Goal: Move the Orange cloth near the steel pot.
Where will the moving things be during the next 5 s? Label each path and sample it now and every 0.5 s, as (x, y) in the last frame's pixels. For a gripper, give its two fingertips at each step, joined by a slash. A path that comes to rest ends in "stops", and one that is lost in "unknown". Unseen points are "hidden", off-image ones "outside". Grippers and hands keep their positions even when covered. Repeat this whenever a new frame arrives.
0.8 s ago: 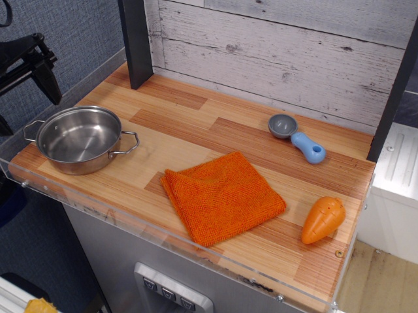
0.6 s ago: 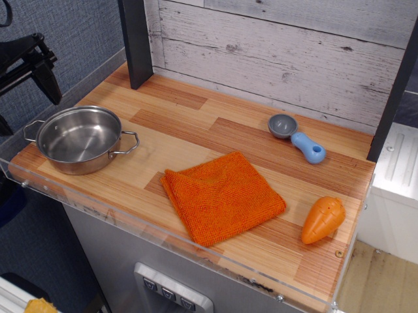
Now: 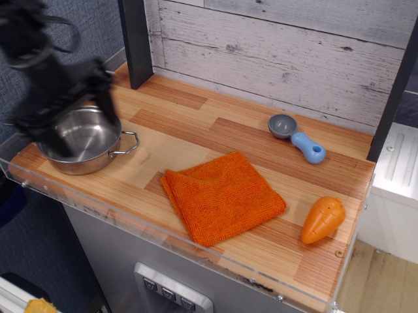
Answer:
orange folded cloth: (222, 198) (222, 198) (223, 199) (240, 187) (234, 168) (219, 142) (198, 117) (177, 109) (169, 114) (162, 120) (162, 120)
black robot gripper: (67, 156)/(116, 125) (149, 184)/(199, 160) (194, 218)/(244, 201) (216, 206)/(264, 195) (213, 187)/(257, 175) (200, 159)/(241, 147) (181, 133)/(218, 120) (161, 123)/(197, 110) (152, 129)/(189, 115) (136, 117)/(175, 98) (131, 90)/(172, 68)

